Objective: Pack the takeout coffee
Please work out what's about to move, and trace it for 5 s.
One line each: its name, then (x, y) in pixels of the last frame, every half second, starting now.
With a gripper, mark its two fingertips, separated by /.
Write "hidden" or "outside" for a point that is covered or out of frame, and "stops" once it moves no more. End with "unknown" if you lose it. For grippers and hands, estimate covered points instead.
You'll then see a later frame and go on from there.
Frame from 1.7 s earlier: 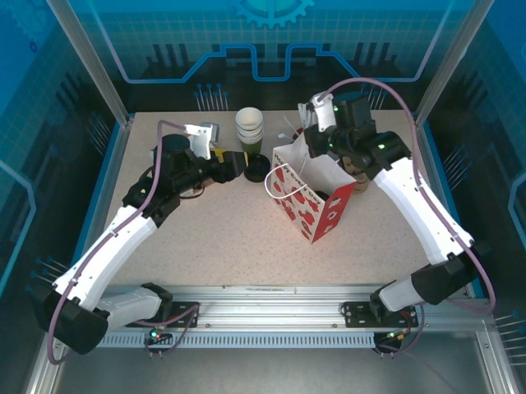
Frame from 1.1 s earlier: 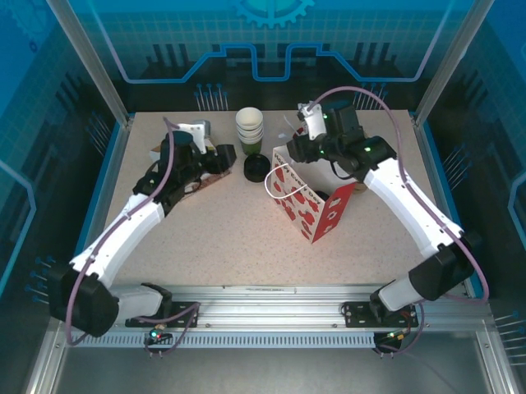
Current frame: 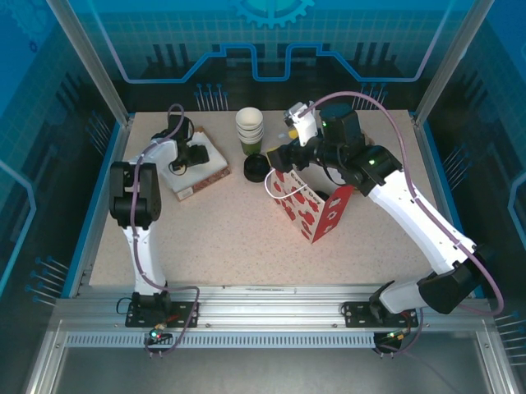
robot's left gripper: (184, 165)/(202, 160) (185, 163)/(199, 160) (189, 163)/(194, 162) (189, 162)/(194, 161) (190, 154)/(190, 154) (183, 138)/(184, 137) (187, 142)/(190, 140) (172, 156)/(184, 151) (174, 162)/(192, 156) (176, 169)/(197, 165) (180, 169)/(194, 167)
robot's right gripper: (270, 152)/(290, 135) (270, 152)/(290, 136) (269, 154)/(289, 138) (268, 156)/(288, 141) (268, 157)/(288, 142) (264, 161)/(284, 145) (252, 165)/(272, 147) (253, 166)/(273, 149) stops

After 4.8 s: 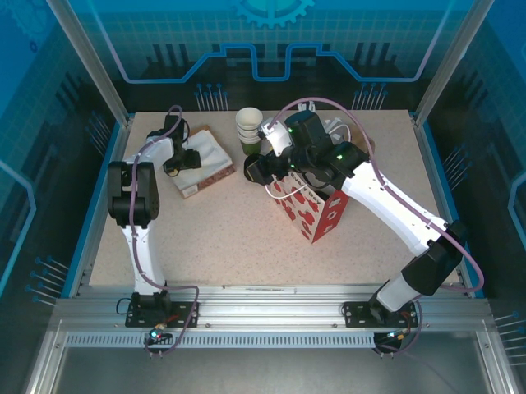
white paper napkins: (197, 160) (197, 159) (196, 159) (192, 142) (187, 122) (211, 112) (224, 121) (236, 128) (308, 117) (319, 144) (315, 154)
robot's left gripper: (179, 169)/(195, 167) (182, 168)/(192, 167) (185, 163)/(187, 163) (183, 153)/(183, 153) (180, 134)/(181, 134) (207, 130)/(207, 130) (223, 137)/(223, 137) (229, 147)/(231, 138) (222, 155)/(233, 153) (222, 161)/(234, 159) (222, 161)/(235, 159)
robot's right gripper: (251, 169)/(271, 152) (251, 169)/(271, 152) (251, 169)/(271, 152) (252, 169)/(271, 152) (242, 168)/(262, 152) (223, 151)/(245, 143) (235, 142)/(242, 141) (254, 139)/(255, 139) (329, 133)/(329, 132) (339, 150)/(340, 150) (328, 161)/(329, 161)

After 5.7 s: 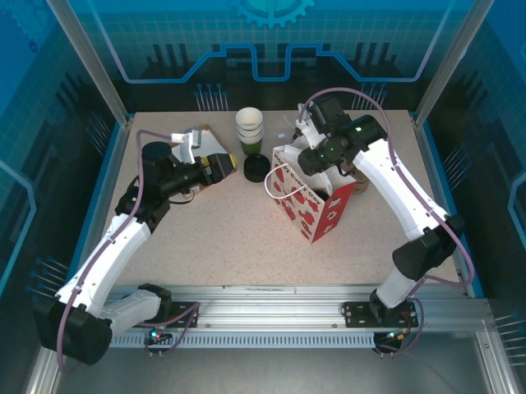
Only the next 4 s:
robot's left gripper: (222, 160)/(235, 159) (222, 160)/(235, 159) (199, 166)/(219, 163) (158, 176)/(186, 167) (162, 176)/(190, 173) (172, 188)/(199, 187) stops
robot's right gripper: (306, 166)/(318, 159) (306, 167)/(310, 165) (328, 153)/(349, 145) (393, 168)/(426, 177) (364, 190)/(393, 193) (358, 185)/(387, 186) (345, 187)/(374, 186) (343, 183)/(371, 181) (343, 183)/(371, 181)

